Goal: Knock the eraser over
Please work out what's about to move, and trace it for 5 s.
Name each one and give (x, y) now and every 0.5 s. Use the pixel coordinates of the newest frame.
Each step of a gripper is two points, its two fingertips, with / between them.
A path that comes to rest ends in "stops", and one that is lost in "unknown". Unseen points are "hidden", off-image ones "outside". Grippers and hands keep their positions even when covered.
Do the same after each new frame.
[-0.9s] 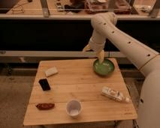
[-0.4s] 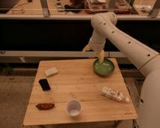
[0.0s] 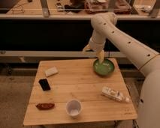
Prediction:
robot's right gripper: (99, 62)/(83, 53) (99, 62)/(83, 53) (99, 62)/(83, 53) (99, 62)/(83, 53) (97, 62)/(82, 53) (82, 67)/(67, 56) (68, 71)/(62, 66) (56, 84)/(55, 83) (54, 88)/(53, 88) (53, 89)/(52, 88) (53, 90)/(52, 90)

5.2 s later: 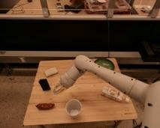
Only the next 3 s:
robot's right gripper: (54, 92)/(53, 91) (52, 94)/(51, 93) (47, 94)/(46, 94) (46, 93)/(45, 92) (44, 92)/(43, 91) (37, 86)/(36, 86) (44, 80)/(43, 79)

